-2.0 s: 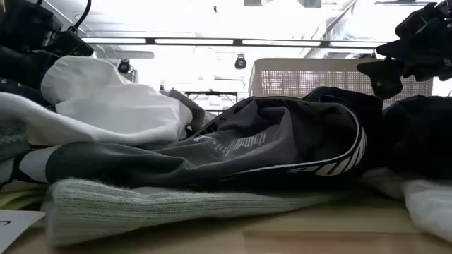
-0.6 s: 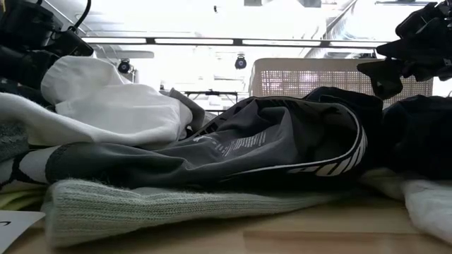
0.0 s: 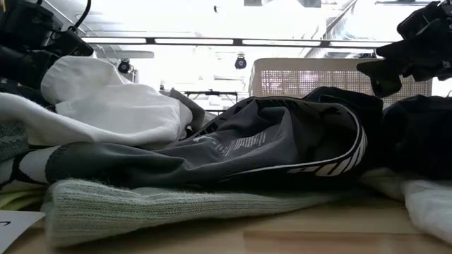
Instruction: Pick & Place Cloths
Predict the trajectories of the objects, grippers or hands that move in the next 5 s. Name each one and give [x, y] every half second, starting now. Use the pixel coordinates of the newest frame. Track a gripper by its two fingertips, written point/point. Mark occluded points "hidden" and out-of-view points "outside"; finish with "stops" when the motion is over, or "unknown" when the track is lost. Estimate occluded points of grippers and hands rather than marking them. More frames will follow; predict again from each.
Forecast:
black garment: [397, 128] [397, 128] [397, 128] [397, 128] [397, 128] [397, 128] [397, 128] [397, 128] [397, 127] [402, 116] [366, 89]
robot's left gripper: [125, 106]/[111, 101] [125, 106]/[111, 101] [125, 106]/[111, 101] [125, 106]/[111, 101] [125, 106]/[111, 101] [125, 106]/[111, 101] [124, 107]/[111, 100] [124, 107]/[112, 100] [124, 108]/[112, 98] [126, 95]/[111, 79] [135, 41]/[121, 18]
robot's right gripper: [375, 57]/[358, 70] [382, 40]/[364, 62] [379, 20]/[361, 45] outside/[365, 16] outside outside outside [442, 110]/[425, 110] [419, 111]/[411, 110] [406, 87]/[405, 87] outside

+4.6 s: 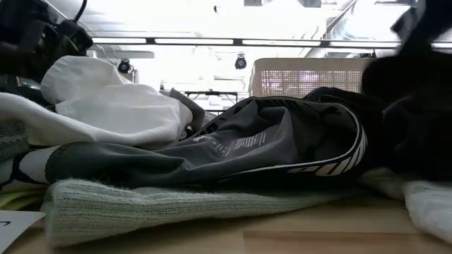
black garment: [403, 113] [357, 83] [312, 54] [267, 25] [223, 42] [216, 49] [210, 49] [192, 58] [189, 71] [193, 87] [198, 102]
robot's left gripper: [127, 88]/[111, 71] [138, 33]/[126, 11] [171, 7]/outside outside outside [207, 8]/outside [208, 7]/[209, 7] [197, 17]/[197, 17] [194, 40]/[194, 40] [201, 72]/[201, 72] [204, 98]/[204, 98]
robot's right gripper: [389, 58]/[389, 58] outside outside outside outside outside outside outside outside outside/[282, 10] outside/[283, 11]

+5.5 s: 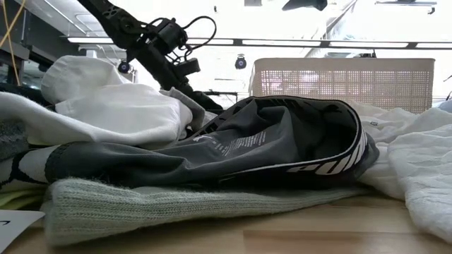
dark gray Puma boxer briefs: [240, 148] [240, 148] [240, 148] [240, 148] [240, 148] [240, 145] [237, 131] [235, 116] [240, 97] [257, 70] [273, 44]
robot's left gripper: [198, 111]/[199, 111] [197, 101]/[200, 104] [187, 72]/[195, 71] [168, 38]/[169, 23] [165, 26]/[159, 3] stops
robot's right gripper: outside/[283, 11] [283, 3]/[287, 15] [284, 2]/[288, 15] outside/[297, 9] [310, 35]/[294, 54] [322, 118]/[302, 122] [298, 138]/[287, 137] [279, 82]/[278, 82] outside outside outside

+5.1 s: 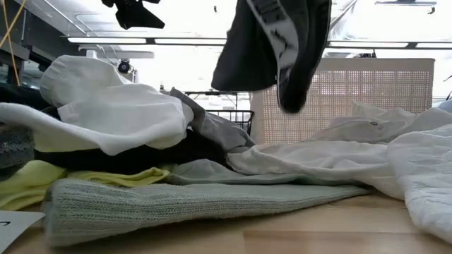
dark gray Puma boxer briefs: [277, 39] [236, 29] [192, 27] [213, 25] [219, 27] [219, 30] [213, 35] [206, 38] [209, 44] [189, 58] [196, 61]
robot's left gripper: [164, 25]/[160, 0] [165, 25]/outside [168, 19]/outside [187, 12]/outside [200, 15]/[214, 10] outside outside outside [204, 3]/[204, 3] [201, 9]/[201, 9] [194, 17]/[194, 17]

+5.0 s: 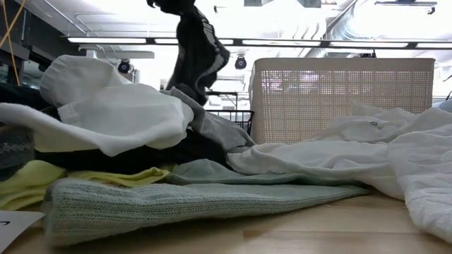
dark gray Puma boxer briefs: [196, 61] [198, 86] [205, 100] [203, 108] [205, 118] [208, 121] stops
robot's left gripper: [194, 17]/[194, 17] [202, 51]/[202, 51] [202, 78]/[202, 78] [200, 96]/[200, 96] [199, 121]/[199, 121] [201, 127]/[202, 126] [200, 119]/[214, 112] [195, 99]/[209, 91] [188, 69]/[199, 58] [175, 48]/[184, 39] [168, 45]/[171, 31]
robot's right gripper: outside outside outside/[276, 0] outside/[277, 2] outside/[280, 5] outside/[280, 7] outside/[283, 10] outside/[284, 10] outside/[292, 9] outside/[316, 9] outside/[355, 13]

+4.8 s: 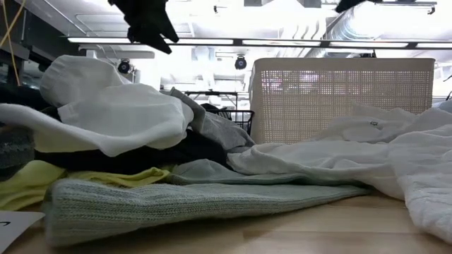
white garment with small logo: [390, 131] [390, 131] [390, 131] [390, 131] [390, 131] [390, 131] [390, 132] [390, 132] [390, 131] [384, 123] [374, 108]
robot's left gripper: [170, 51]/[177, 39] [165, 46]/[166, 31] [166, 55]/[167, 40] [165, 68]/[164, 53] [166, 68]/[165, 52] [166, 68]/[165, 52] [166, 68]/[165, 52] [166, 68]/[165, 52] [167, 66]/[166, 50] [171, 62]/[170, 45] [171, 61]/[170, 44]
robot's right gripper: outside/[339, 12] outside/[364, 16] [376, 36]/[377, 57] [368, 68]/[376, 82] [360, 81]/[375, 92] [353, 119]/[374, 124] [347, 132]/[369, 133] [358, 134]/[366, 134] [367, 135]/[368, 135] [355, 109]/[355, 109] [343, 81]/[343, 81]

